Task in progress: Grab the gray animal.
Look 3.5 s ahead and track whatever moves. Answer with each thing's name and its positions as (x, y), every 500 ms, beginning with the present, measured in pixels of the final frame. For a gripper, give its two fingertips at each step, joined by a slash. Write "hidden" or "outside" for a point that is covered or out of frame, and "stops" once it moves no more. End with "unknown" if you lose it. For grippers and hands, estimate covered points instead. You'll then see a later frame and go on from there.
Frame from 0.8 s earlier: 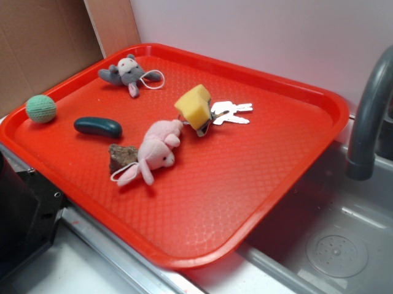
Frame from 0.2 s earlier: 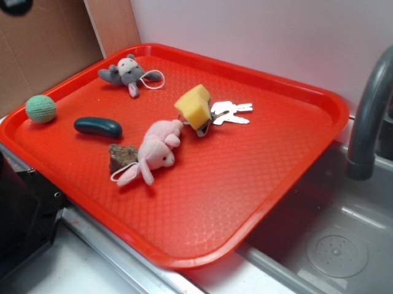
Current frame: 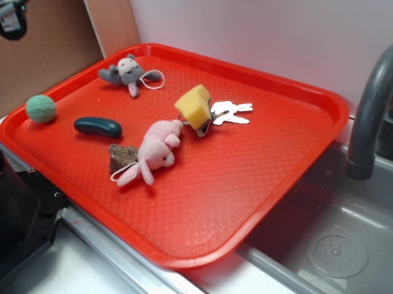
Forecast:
robot's right gripper: (25, 19)/(29, 34) (77, 33)/(63, 57) (120, 54)/(105, 79) (134, 73)/(125, 94) (130, 79)/(123, 95) (111, 85)/(104, 99) (80, 19)/(78, 30) outside

